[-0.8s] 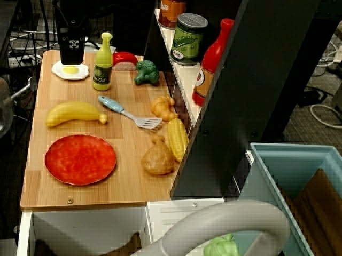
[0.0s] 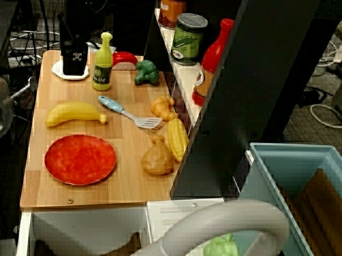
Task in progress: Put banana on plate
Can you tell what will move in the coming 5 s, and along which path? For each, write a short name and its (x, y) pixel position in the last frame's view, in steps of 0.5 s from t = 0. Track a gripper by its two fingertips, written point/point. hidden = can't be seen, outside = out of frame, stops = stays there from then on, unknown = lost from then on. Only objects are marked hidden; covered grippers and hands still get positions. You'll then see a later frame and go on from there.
yellow toy banana: (75, 113) (75, 113) (75, 113) (75, 113) (75, 113) (75, 113) (74, 110) (71, 108) (71, 102) (63, 110) (55, 124)
black robot gripper: (74, 74)/(69, 58) (61, 77)/(56, 61) (57, 86)/(50, 69) (71, 94)/(61, 77) (83, 108)/(73, 90) (78, 118)/(70, 100) (73, 116)/(67, 101) (68, 114)/(63, 101) (69, 107)/(65, 94) (60, 115)/(56, 102) (52, 129)/(49, 115)

